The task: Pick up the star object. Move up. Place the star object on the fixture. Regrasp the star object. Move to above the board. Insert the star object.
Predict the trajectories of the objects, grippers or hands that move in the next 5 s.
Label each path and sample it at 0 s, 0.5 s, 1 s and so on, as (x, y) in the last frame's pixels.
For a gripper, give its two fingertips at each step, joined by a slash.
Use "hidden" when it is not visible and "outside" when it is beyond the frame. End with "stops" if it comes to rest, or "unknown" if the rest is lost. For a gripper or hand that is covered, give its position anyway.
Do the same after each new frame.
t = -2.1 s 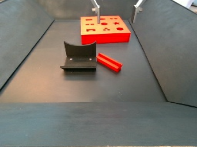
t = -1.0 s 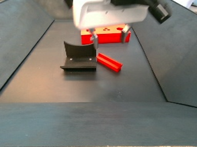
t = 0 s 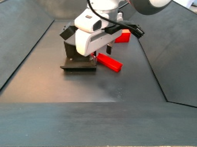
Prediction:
red star-shaped peg: (109, 63) (110, 62) (111, 62) (112, 60) (111, 57) (112, 47) (113, 35) (113, 22) (105, 17) (89, 18) (75, 19)
gripper: (94, 63)/(108, 54) (98, 65)/(110, 55) (101, 61)/(106, 57) (102, 61)/(107, 57) (101, 58)/(107, 54) (102, 48)/(108, 44) (102, 36)/(108, 32) (103, 21)/(110, 17) (93, 17)/(103, 15) (80, 17)/(93, 17) (71, 17)/(84, 18)

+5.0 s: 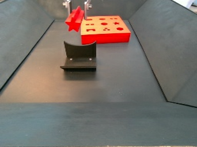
red star-shaped peg: (75, 19) (77, 18) (78, 19) (80, 24) (81, 30) (80, 42) (79, 52) stops
gripper: (71, 17)/(84, 18) (72, 15)/(84, 16) (73, 14)/(85, 15) (73, 13)/(85, 13) (75, 23)/(86, 22) (75, 41)/(85, 41) (74, 47)/(84, 47) (67, 42)/(89, 42) (64, 28)/(88, 27) (63, 8)/(88, 7) (65, 5)/(90, 2)

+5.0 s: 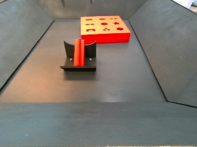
red star-shaped peg: (79, 52) (79, 52) (79, 52) (79, 52) (79, 52) (79, 52) (79, 52) (79, 52) (81, 51) (78, 38) (74, 19)
gripper: (65, 5)/(90, 2) (65, 6)/(90, 3) (64, 7)/(90, 4) (64, 6)/(91, 4) (64, 4)/(92, 3) (66, 12)/(93, 10) (69, 32)/(93, 29) (70, 46)/(93, 43) (76, 48)/(86, 47) (72, 34)/(84, 33) (66, 12)/(81, 12)

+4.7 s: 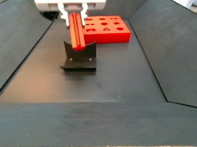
red star-shaped peg: (77, 32) (71, 10) hidden hidden hidden hidden hidden hidden (116, 2) (117, 6) (117, 11)
gripper: (70, 27)/(83, 26) (64, 0)/(80, 1) outside outside outside outside outside outside outside outside (115, 6)/(122, 7)

